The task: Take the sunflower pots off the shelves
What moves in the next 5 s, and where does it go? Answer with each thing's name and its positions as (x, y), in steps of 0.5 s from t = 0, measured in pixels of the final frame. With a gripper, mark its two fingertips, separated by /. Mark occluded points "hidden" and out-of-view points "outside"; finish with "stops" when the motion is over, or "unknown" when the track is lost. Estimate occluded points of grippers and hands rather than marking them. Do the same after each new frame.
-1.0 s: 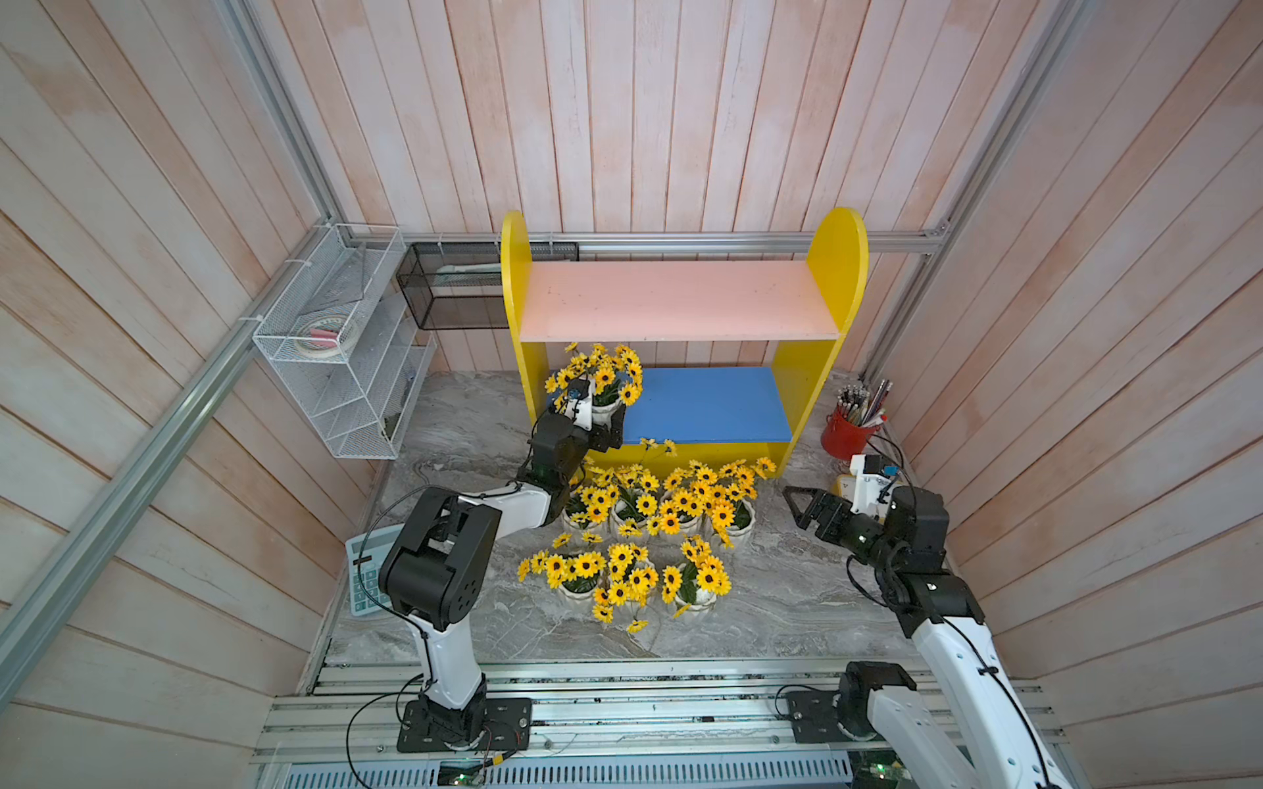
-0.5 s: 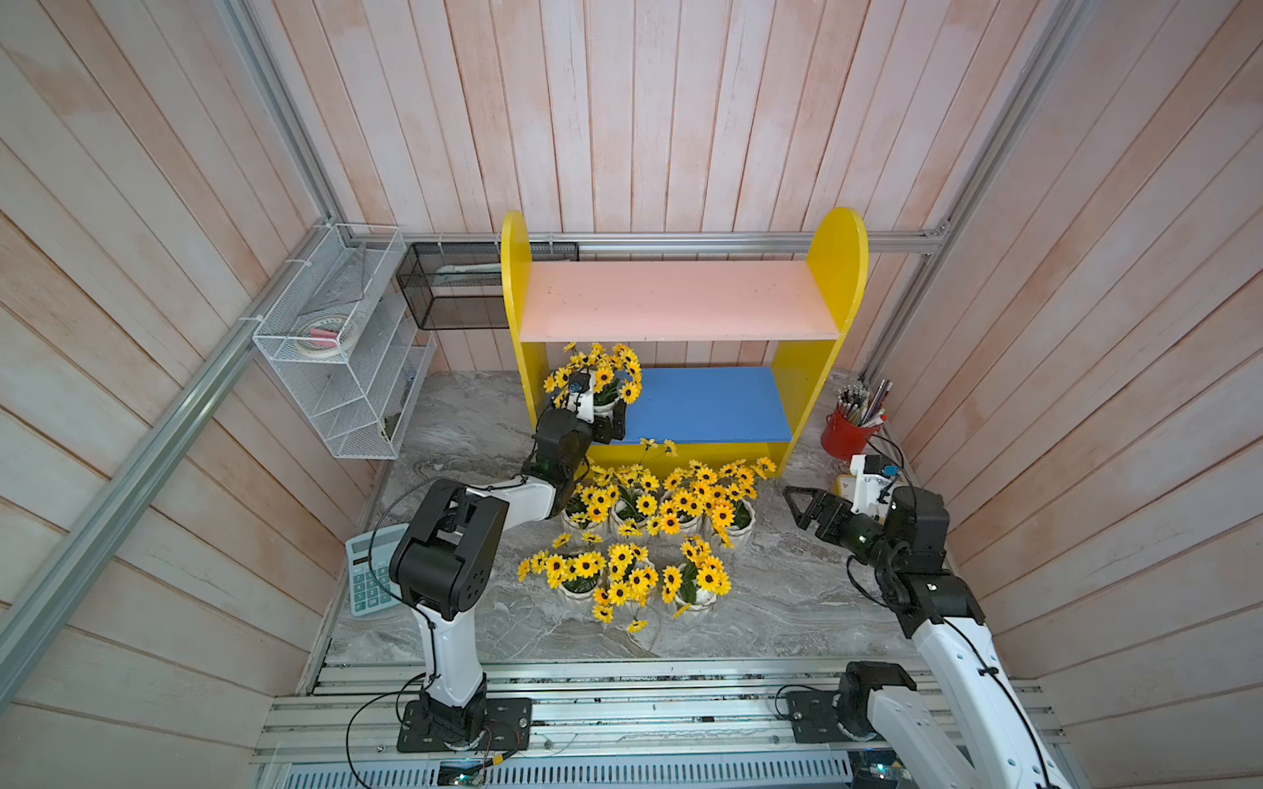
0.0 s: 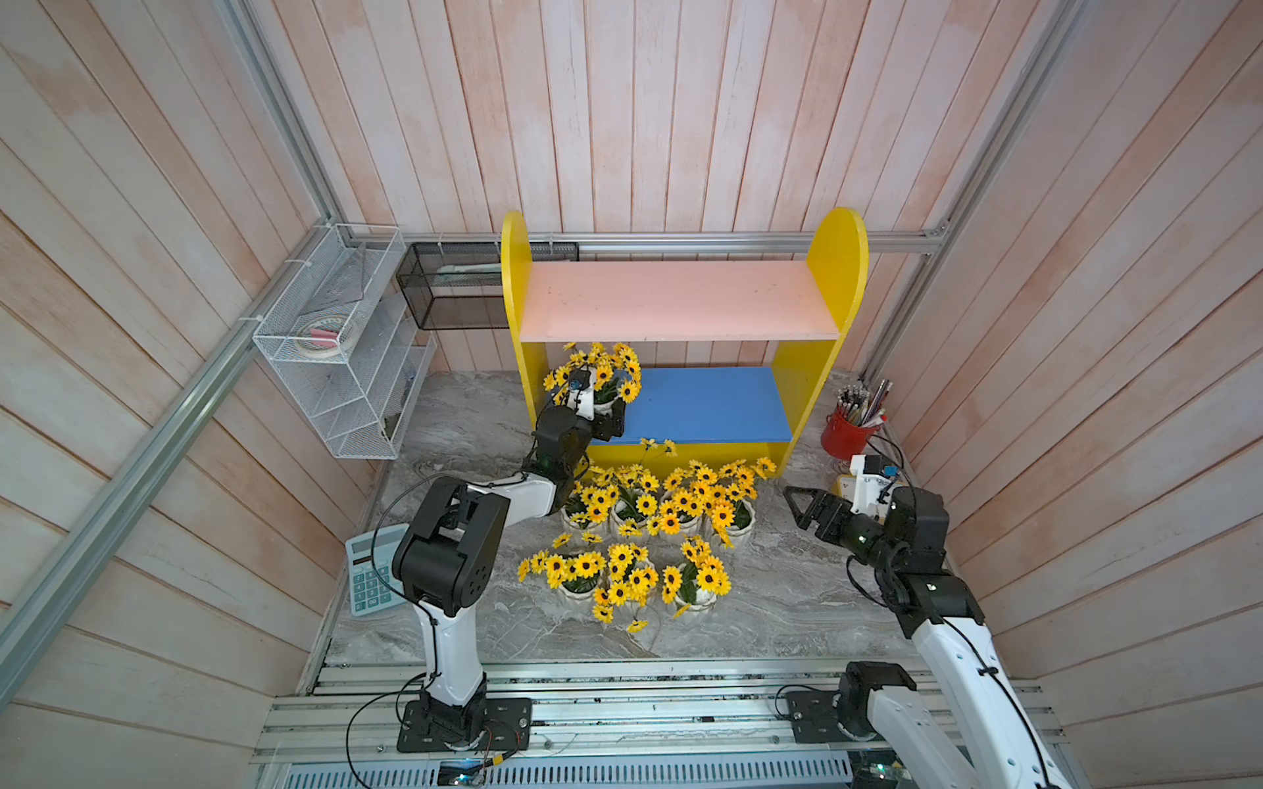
sunflower pot: (596, 385) (614, 403) (640, 431) (702, 497) (764, 562) (797, 605) (787, 600) (781, 587) stops
robot's left gripper: (584, 384)/(625, 394) (584, 387)/(626, 399) (634, 421)/(678, 446) (742, 515)/(790, 561) (773, 564)/(825, 608) (775, 587)/(821, 628) (759, 580)/(804, 614) (751, 562)/(796, 592) (757, 574)/(804, 611) (752, 585)/(801, 623) (751, 558)/(808, 601)
robot's right gripper: (787, 490)/(819, 502) (791, 481)/(819, 492) (808, 447)/(836, 460) (871, 415)/(890, 436) (881, 410)/(897, 430) (883, 408)/(898, 427) (883, 407)/(896, 425) (880, 409)/(893, 426) (878, 410)/(893, 430) (877, 410)/(893, 431) (848, 428)/(862, 444)

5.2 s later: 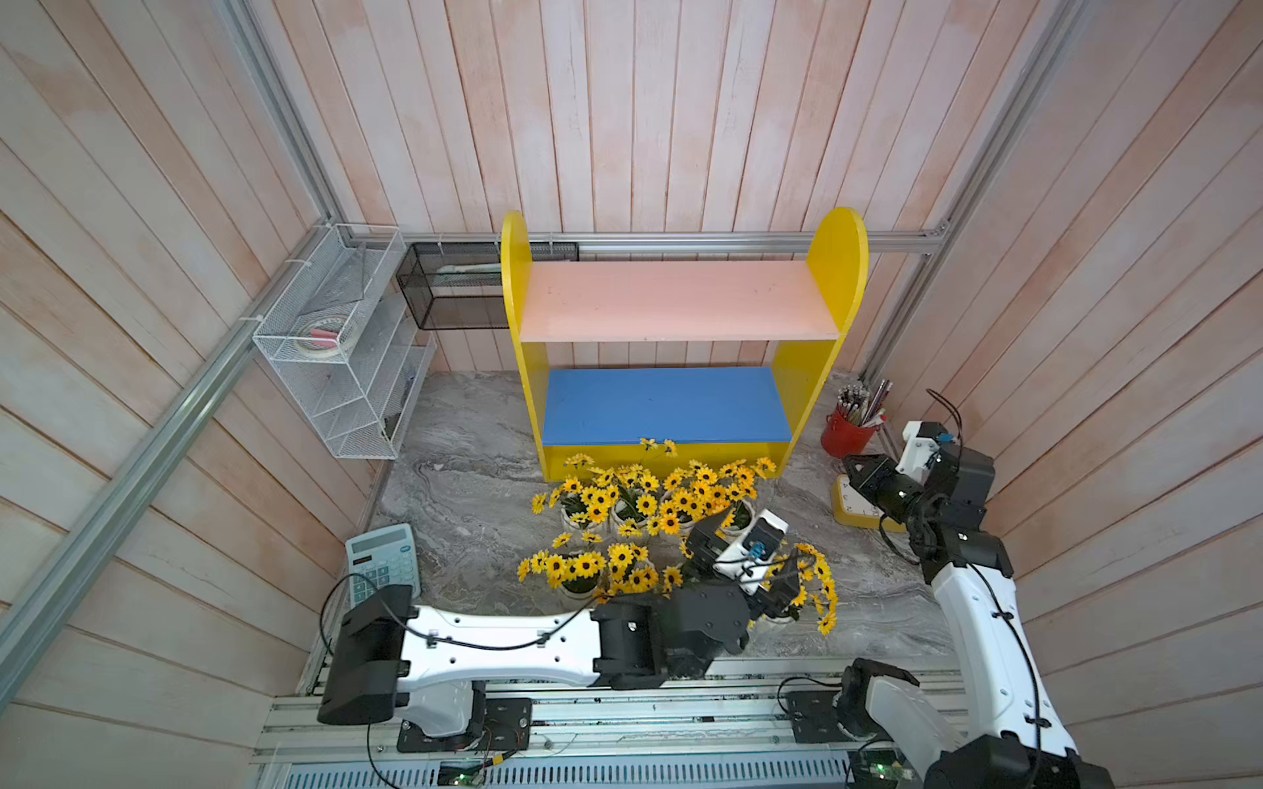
sunflower pot: (783, 588) (783, 588) (782, 589) (780, 592) (766, 590) (752, 588) stops
robot's left gripper: (733, 508)/(792, 549) (609, 473)/(671, 495) (562, 478)/(624, 492) (565, 478)/(624, 493) (569, 478)/(627, 493) (524, 444)/(583, 449) (495, 454)/(552, 460) (440, 475)/(486, 460) (464, 497)/(511, 491) (460, 477)/(508, 473) (460, 477)/(508, 473)
robot's right gripper: (845, 457)/(849, 461) (831, 526)/(833, 527) (819, 572)/(821, 573) (798, 606)/(800, 607) (771, 594)/(773, 596) (817, 495)/(827, 503) (838, 454)/(874, 479) (837, 478)/(886, 490) (823, 489)/(871, 497) (815, 472)/(865, 480) (816, 472)/(866, 482)

